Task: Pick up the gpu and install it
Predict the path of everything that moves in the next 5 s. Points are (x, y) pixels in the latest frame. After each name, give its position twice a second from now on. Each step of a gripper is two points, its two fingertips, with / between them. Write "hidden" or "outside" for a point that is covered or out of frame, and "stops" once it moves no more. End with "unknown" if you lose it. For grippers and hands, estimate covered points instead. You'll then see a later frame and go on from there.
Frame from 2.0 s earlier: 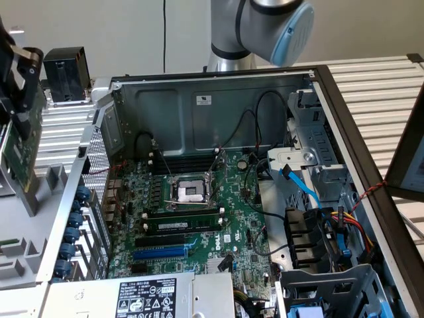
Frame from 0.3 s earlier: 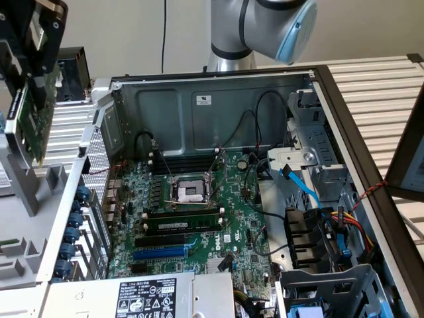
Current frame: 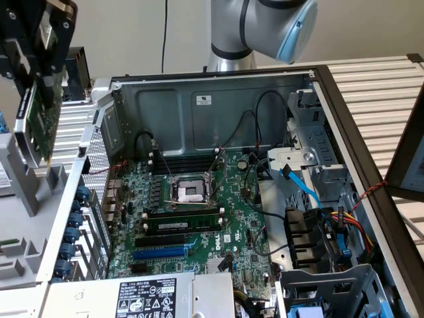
graphics card with black fan: (41, 110) (58, 108) (75, 106) (93, 105) (111, 103) (129, 102) (147, 100) (167, 99) (186, 97) (200, 96) (206, 95)
gripper: (32, 110)/(15, 110) (52, 108)/(34, 108) (73, 106)/(55, 107) (95, 105)/(77, 105) (116, 103)/(99, 103) (138, 101)/(121, 101) (160, 99)/(143, 99) (182, 97)/(165, 97) (204, 94)/(187, 95) (225, 92)/(207, 93) (225, 92)/(208, 93)

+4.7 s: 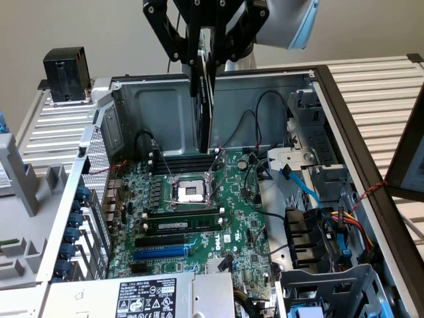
graphics card with black fan: (206, 95) (206, 95) (205, 96) (203, 97) (201, 97) (199, 98) (197, 99) (196, 99) (195, 98) stops
gripper: (225, 92)/(208, 93) (225, 92)/(208, 93) (225, 92)/(208, 93) (224, 93)/(207, 93) (222, 95)/(205, 96) (220, 98)/(203, 100) (217, 101)/(201, 103) (215, 102)/(199, 105) (217, 101)/(202, 105) stops

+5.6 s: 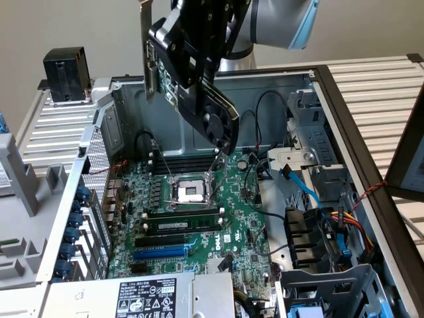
graphics card with black fan: (191, 97) (191, 97) (190, 98) (190, 98) (191, 101) (192, 103) (192, 106) (191, 108) (190, 110) (189, 116) (187, 122)
gripper: (218, 102)/(206, 108) (219, 102)/(208, 109) (220, 103)/(210, 110) (221, 104)/(212, 112) (223, 105)/(216, 113) (227, 106)/(221, 115) (227, 108)/(222, 117) (227, 111)/(223, 120) (226, 113)/(223, 121) (223, 117)/(221, 126) (222, 124)/(220, 133)

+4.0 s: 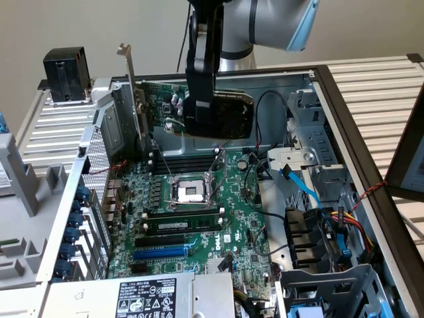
graphics card with black fan: (190, 110) (189, 116) (187, 122) (185, 128) (181, 134) (176, 139) (172, 144) (168, 149) (167, 154) (165, 159) (165, 160)
gripper: (226, 113)/(223, 121) (223, 117)/(221, 126) (222, 124)/(220, 133) (220, 129)/(219, 138) (215, 132)/(214, 141) (204, 138)/(202, 147) (198, 146)/(196, 155) (199, 153)/(197, 162) (199, 159)/(198, 168) (195, 162)/(193, 171) (195, 162)/(193, 171)

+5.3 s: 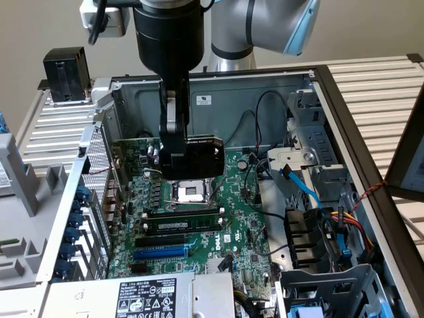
graphics card with black fan: (165, 160) (165, 161) (164, 164) (161, 169) (158, 175) (158, 182) (158, 189) (158, 190) (157, 196) (154, 201) (149, 206)
gripper: (195, 162)/(193, 171) (195, 165)/(193, 174) (194, 167)/(192, 175) (189, 172)/(187, 181) (187, 181)/(186, 189) (187, 190)/(185, 199) (187, 194)/(185, 203) (187, 195)/(185, 204) (187, 201)/(185, 210) (183, 208)/(181, 217) (177, 212)/(175, 222)

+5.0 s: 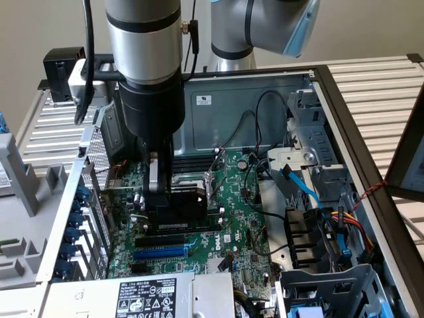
graphics card with black fan: (149, 206) (149, 210) (148, 215) (148, 218) (148, 219) (148, 219) (148, 221) (147, 223) stops
gripper: (177, 212)/(175, 222) (178, 220)/(176, 229) (176, 222)/(174, 232) (176, 224)/(174, 234) (176, 224)/(174, 234) (176, 224)/(174, 234) (175, 226)/(174, 236) (174, 228)/(172, 238) stops

